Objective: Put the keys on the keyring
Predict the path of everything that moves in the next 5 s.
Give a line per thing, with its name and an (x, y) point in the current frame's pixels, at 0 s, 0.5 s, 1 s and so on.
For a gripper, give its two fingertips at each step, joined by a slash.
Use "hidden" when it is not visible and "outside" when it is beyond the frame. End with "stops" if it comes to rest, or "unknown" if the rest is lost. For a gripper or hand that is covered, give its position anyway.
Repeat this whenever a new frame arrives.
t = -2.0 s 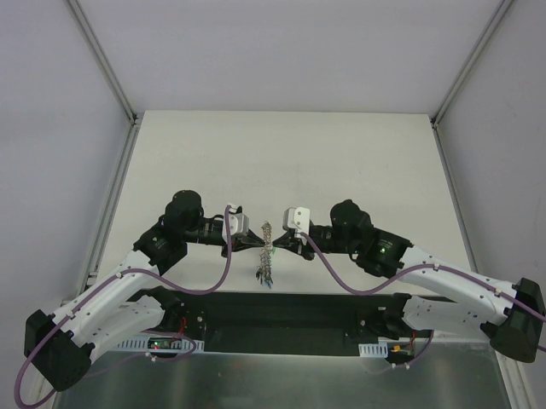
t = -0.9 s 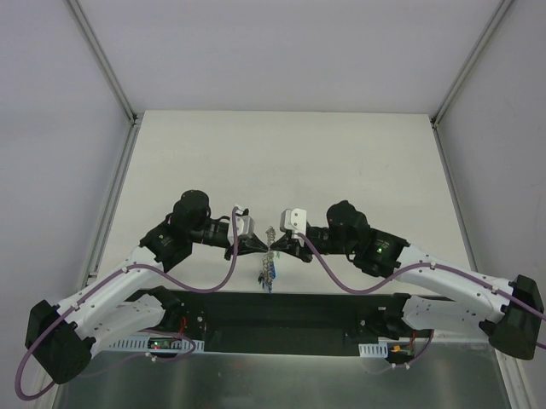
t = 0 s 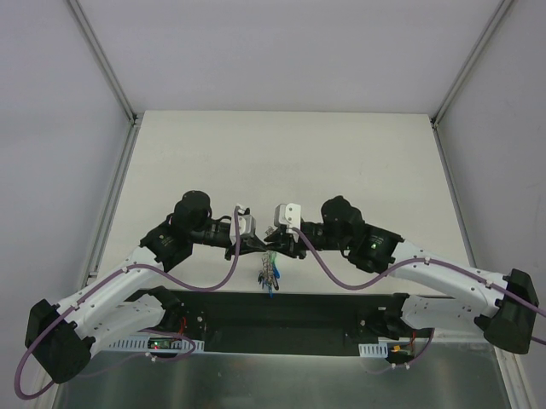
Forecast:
large metal keyring with keys: (269, 257) (267, 251) (266, 246) (264, 244) (262, 245) (263, 244) (265, 243) stops
key with green tag: (274, 256) (272, 248) (270, 243) (269, 243) (268, 245) hidden hidden (272, 241) (272, 243) (272, 243) (269, 239)
robot's left gripper: (269, 247)/(269, 248) (267, 241)/(267, 242) (266, 234)/(266, 235) (265, 232)/(265, 233) (265, 233)/(265, 234) (264, 230)/(265, 231) stops
robot's right gripper: (264, 246)/(264, 241) (277, 247)/(281, 230) (269, 245)/(275, 231) (271, 233)/(272, 233) (270, 237)/(270, 237) (263, 249)/(266, 239) (275, 233)/(282, 220) (273, 233)/(276, 222) (271, 234)/(274, 223) (268, 236)/(272, 225) (269, 231)/(271, 228)

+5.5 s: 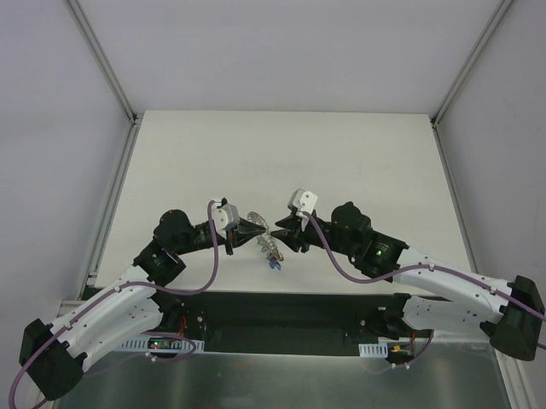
large metal keyring with keys: (265, 239) (266, 239) (266, 239) (264, 240) (264, 242) (266, 246) (269, 253) (272, 260) (272, 261) (272, 262) (273, 256)
robot's left gripper: (265, 227)/(266, 228) (265, 227)/(265, 228) (265, 227)/(265, 228) (265, 227)/(265, 228) (263, 227)/(264, 228) (263, 228)/(263, 230) (264, 220)/(267, 230) (274, 242)/(273, 251) (277, 245)/(276, 253) (278, 250)/(278, 251) (275, 239)/(275, 241)
robot's right gripper: (271, 232)/(275, 224) (273, 233)/(278, 223) (267, 235)/(272, 225) (266, 231)/(269, 226) (267, 231)/(267, 230) (267, 235)/(267, 235) (276, 242)/(276, 242) (277, 247)/(277, 247) (276, 250)/(276, 250) (276, 250)/(276, 250) (282, 244)/(282, 244)

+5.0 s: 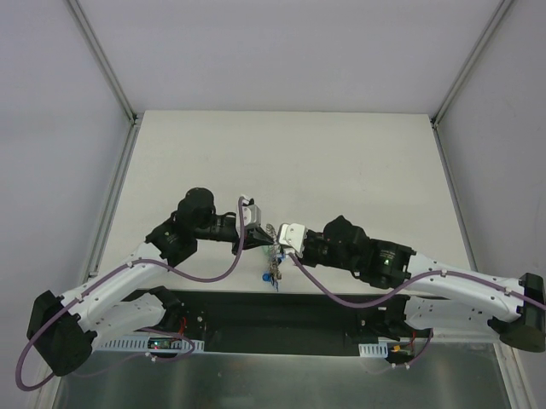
large metal keyring with keys: (273, 256) (268, 256) (268, 252) (267, 248) (267, 245) (264, 247) (269, 253) (272, 260) stops
robot's left gripper: (275, 239)/(275, 240) (271, 237)/(271, 238) (270, 230)/(271, 231) (270, 229)/(270, 230) (268, 228)/(268, 229) (266, 229)/(267, 230) (265, 222)/(267, 229) (271, 228)/(273, 240) (277, 241)/(277, 250) (278, 244)/(277, 250) (277, 246)/(277, 249)
robot's right gripper: (281, 244)/(282, 244) (273, 249)/(273, 249) (277, 244)/(283, 230) (268, 238)/(277, 225) (271, 232)/(271, 232) (266, 236)/(266, 236) (272, 237)/(272, 237) (274, 243)/(274, 243) (275, 248)/(275, 247) stops

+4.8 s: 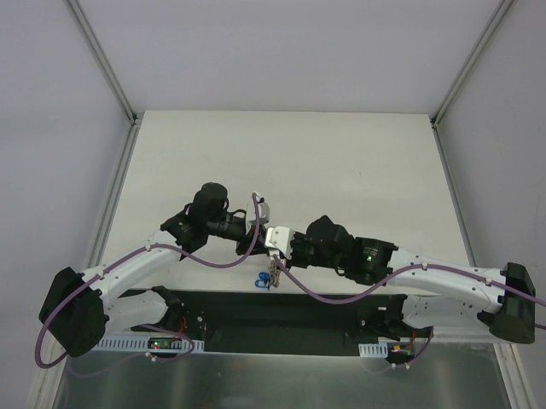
large metal keyring with keys: (272, 261) (273, 261) (272, 256) (269, 250) (268, 246) (270, 245) (270, 246) (270, 248) (271, 250) (273, 256) (275, 259)
key with green tag: hidden hidden hidden (259, 247) (264, 244) (269, 242) (266, 244) (265, 246) (267, 247) (275, 252) (280, 254)
robot's left gripper: (277, 244)/(277, 250) (277, 247)/(277, 248) (274, 236)/(274, 237) (269, 234)/(270, 235) (269, 227)/(269, 228) (270, 228)/(270, 229) (270, 230)/(271, 231) (271, 232)/(271, 234) (270, 233)/(270, 234) (269, 231)/(270, 243) (273, 237)/(275, 247)
robot's right gripper: (275, 248)/(275, 248) (276, 246)/(276, 246) (279, 241)/(279, 241) (273, 244)/(273, 243) (273, 244)/(280, 232) (282, 235)/(289, 221) (276, 244)/(281, 230) (273, 241)/(276, 230) (274, 239)/(274, 239) (277, 243)/(277, 243) (278, 243)/(278, 242)

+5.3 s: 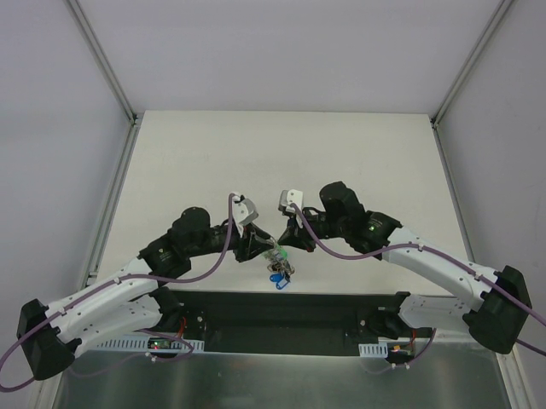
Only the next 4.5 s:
large metal keyring with keys: (276, 260) (276, 257) (276, 256) (276, 253) (272, 255) (271, 254) (274, 257) (302, 233) (330, 209) (352, 190)
key with green tag: (282, 252) (282, 251) (282, 251) (280, 244) (276, 248) (274, 250) (276, 253) (304, 230) (332, 206) (355, 187)
robot's left gripper: (271, 236)/(275, 243) (277, 240)/(278, 243) (279, 241)/(279, 242) (277, 237)/(278, 238) (270, 241)/(271, 242) (271, 241)/(271, 242) (275, 246)/(275, 247) (274, 245)/(275, 246) (242, 203)/(263, 224) (203, 204)/(235, 218)
robot's right gripper: (278, 241)/(278, 241) (279, 240)/(279, 240) (279, 240)/(279, 240) (283, 235)/(283, 235) (292, 230)/(292, 230) (285, 244)/(289, 233) (277, 245)/(280, 233) (275, 243)/(275, 243) (315, 198)/(315, 198) (359, 197)/(359, 197)

